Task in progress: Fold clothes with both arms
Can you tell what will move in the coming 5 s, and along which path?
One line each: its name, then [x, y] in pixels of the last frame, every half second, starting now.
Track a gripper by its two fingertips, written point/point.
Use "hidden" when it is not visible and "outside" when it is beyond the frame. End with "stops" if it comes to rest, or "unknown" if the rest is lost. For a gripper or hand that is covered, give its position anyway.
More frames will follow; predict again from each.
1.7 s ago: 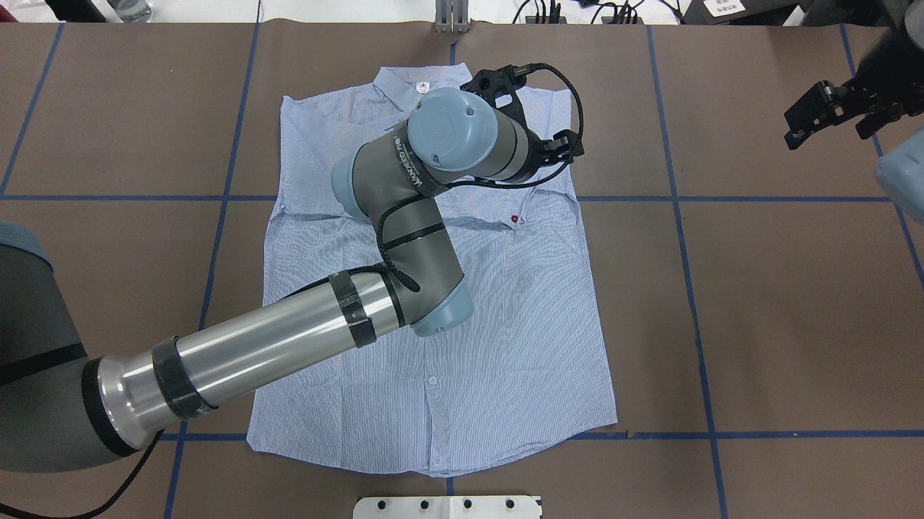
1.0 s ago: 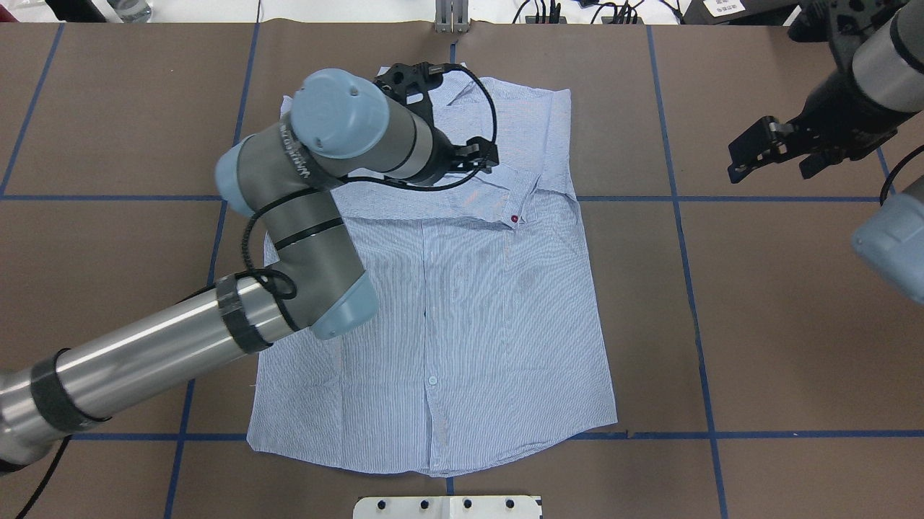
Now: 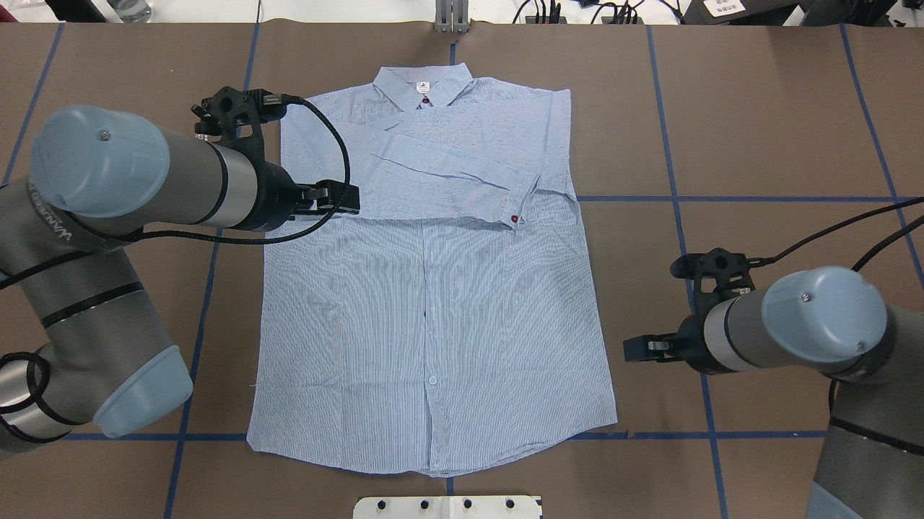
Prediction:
robot's left gripper: [294, 210]/[352, 204] [293, 208]/[352, 202] [294, 210]/[353, 205] [295, 211]/[353, 205] [296, 210]/[355, 204] [297, 210]/[355, 204] [296, 209]/[355, 204] [298, 209]/[356, 204] [288, 223]/[346, 215] [268, 305]/[324, 293] [246, 386]/[302, 372]
robot's right gripper: [622, 367]/[680, 364] [582, 390]/[634, 386] [581, 401]/[626, 397] [582, 404]/[625, 400] [585, 407]/[623, 403] [590, 408]/[619, 405] [598, 410]/[616, 408] [604, 409]/[605, 409] [595, 405]/[596, 405] [587, 398]/[588, 398] [586, 392]/[587, 392]

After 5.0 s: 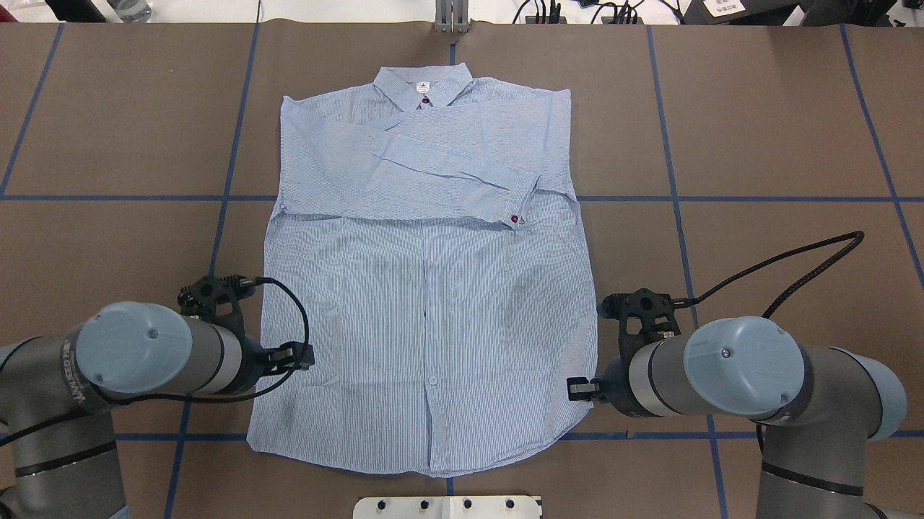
light blue striped shirt: [429, 275] [429, 275] [429, 275] [429, 275] [429, 275] [429, 275] [429, 275] [429, 275] [429, 275] [446, 301] [450, 300]
robot's left gripper: [246, 386]/[302, 372] [241, 422]/[291, 409] [237, 431]/[280, 420] [240, 437]/[276, 429] [243, 443]/[277, 436] [242, 444]/[271, 437] [246, 443]/[265, 439] [257, 439]/[257, 439] [257, 439]/[258, 439] [262, 447]/[262, 447] [280, 468]/[281, 468]
robot's right gripper: [586, 392]/[587, 392] [586, 391]/[587, 391] [587, 390]/[587, 390] [589, 387]/[590, 387] [591, 385]/[591, 385] [590, 384]/[591, 384] [591, 383]/[591, 383] [593, 381]/[594, 381] [597, 384]/[597, 384] [638, 422]/[638, 422] [652, 441]/[653, 441]

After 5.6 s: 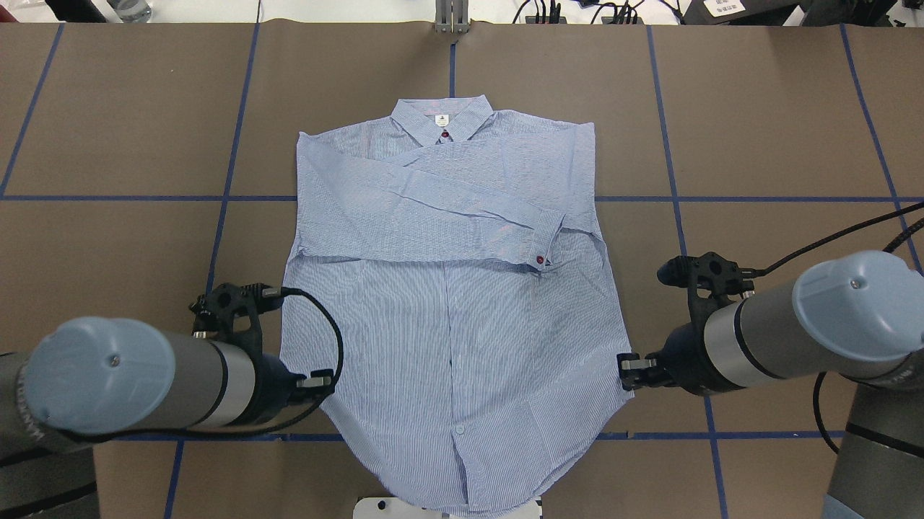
light blue striped shirt: [452, 296] [450, 258] [449, 234] [449, 213] [449, 200] stops
robot's left gripper: [318, 393]/[319, 393] [311, 282]/[312, 282] [317, 208]/[318, 208] [309, 168]/[310, 168] [303, 143]/[303, 143] [302, 133]/[302, 133] [299, 129]/[299, 129] [297, 131]/[297, 131] [296, 131]/[297, 131] [297, 128]/[298, 128] [252, 109]/[293, 96]
robot's right gripper: [625, 383]/[626, 383] [596, 300]/[597, 300] [580, 200]/[580, 200] [575, 142]/[575, 142] [584, 105]/[585, 105] [583, 98]/[583, 98] [591, 110]/[591, 110] [595, 118]/[596, 118] [595, 120]/[595, 120] [584, 115]/[586, 116] [574, 114]/[614, 124]

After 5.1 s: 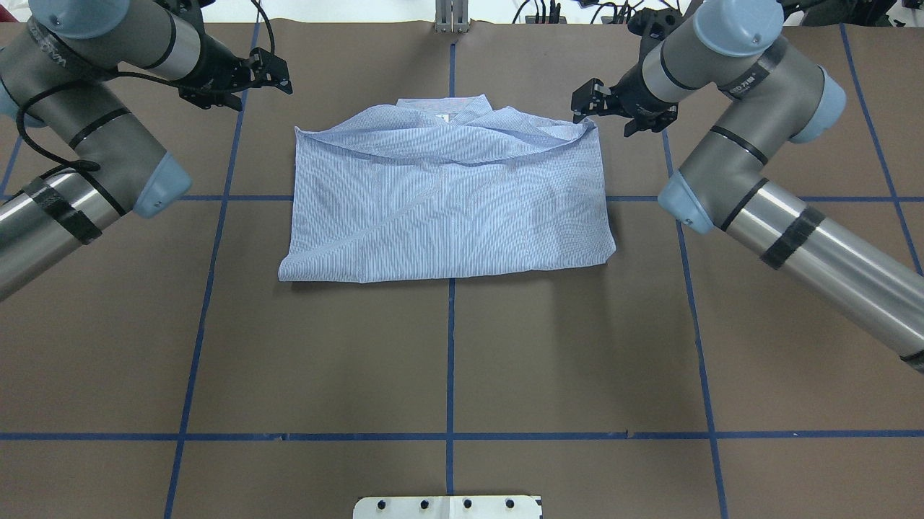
light blue striped shirt: [449, 195] [449, 195] [449, 195] [448, 195] [454, 200] [497, 243] [533, 295] [547, 328] stops
robot's left gripper: [243, 106]/[289, 91] [232, 106]/[278, 90] [232, 106]/[278, 90] [232, 106]/[277, 90] [231, 106]/[277, 90] [227, 108]/[273, 92] [228, 108]/[273, 91] [243, 124]/[289, 107] [305, 214]/[350, 194] [334, 282]/[380, 261] [337, 310]/[379, 293]
robot's right gripper: [578, 122]/[623, 134] [594, 192]/[641, 202] [580, 238]/[623, 244] [590, 243]/[602, 245] [603, 254]/[603, 254] [648, 321]/[648, 321] [672, 447]/[672, 447] [641, 456]/[666, 451] [595, 334]/[642, 330] [595, 289]/[642, 289] [596, 286]/[643, 286]

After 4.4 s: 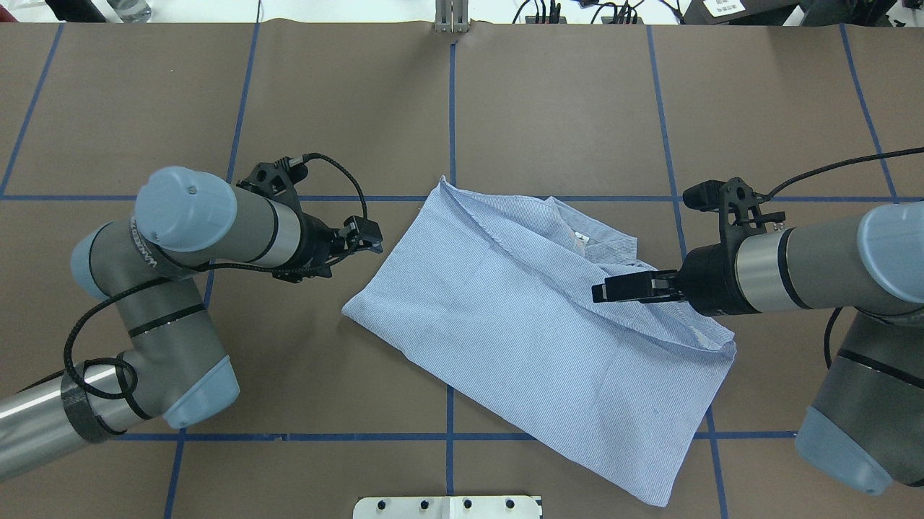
light blue striped shirt: [549, 332] [549, 332] [549, 332] [546, 330] [525, 317] [503, 306] [490, 281] [481, 258] stops
robot's left gripper: [333, 276]/[379, 255] [337, 309]/[380, 292] [341, 311]/[369, 301] [355, 304]/[356, 304] [334, 238]/[335, 238] [354, 157]/[355, 157] [385, 110]/[385, 110] [384, 98]/[386, 98] [384, 95]/[410, 84] [318, 112]/[363, 96] [249, 124]/[296, 112]
robot's right gripper: [594, 291]/[642, 291] [596, 286]/[643, 286] [596, 286]/[643, 286] [598, 286]/[645, 286] [599, 285]/[646, 286] [601, 280]/[649, 281] [603, 270]/[651, 272] [603, 268]/[651, 270] [585, 261]/[636, 263] [521, 247]/[581, 242] [488, 258]/[544, 245]

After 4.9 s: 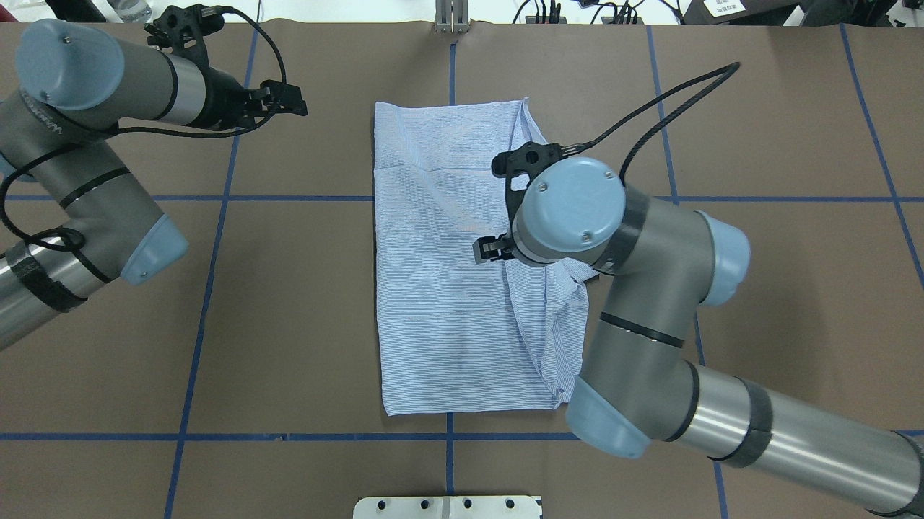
robot's left gripper: [258, 121]/[305, 109] [244, 126]/[292, 114] [247, 127]/[295, 115] [252, 125]/[300, 113] [255, 124]/[303, 112] [258, 122]/[306, 110] [263, 121]/[312, 107] [316, 195]/[364, 174] [371, 318]/[420, 293] [369, 380]/[415, 358] [368, 398]/[409, 379]
robot's right gripper: [496, 253]/[553, 243] [483, 267]/[534, 249] [502, 275]/[549, 252] [507, 279]/[553, 255] [535, 265]/[579, 239] [596, 248]/[642, 219] [611, 235]/[661, 208] [587, 242]/[644, 223] [582, 254]/[641, 247] [579, 262]/[639, 260] [578, 261]/[638, 260]

